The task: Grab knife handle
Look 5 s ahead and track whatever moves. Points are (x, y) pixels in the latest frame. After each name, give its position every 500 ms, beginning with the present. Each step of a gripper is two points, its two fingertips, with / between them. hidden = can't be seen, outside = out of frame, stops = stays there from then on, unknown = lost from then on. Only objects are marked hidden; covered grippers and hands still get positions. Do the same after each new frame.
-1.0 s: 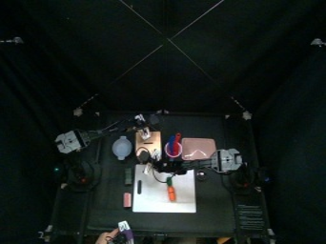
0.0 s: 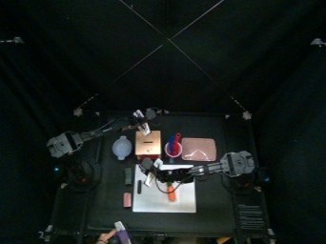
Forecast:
robot's left gripper: (154, 122)/(156, 126) (150, 125)/(151, 129) (140, 138)/(141, 142) (139, 153)/(139, 158) (139, 154)/(139, 158) (139, 153)/(139, 157) (139, 152)/(139, 156) (138, 152)/(139, 156) (138, 151)/(139, 155) (138, 148)/(138, 152) (137, 146)/(138, 150)
robot's right gripper: (141, 171)/(141, 171) (159, 171)/(159, 171) (170, 168)/(170, 168) (179, 167)/(179, 166) (180, 167)/(180, 167) (183, 145)/(183, 145) (186, 145)/(186, 144) (183, 148)/(190, 142) (183, 147)/(187, 140) (180, 143)/(183, 136) (175, 140)/(177, 133)

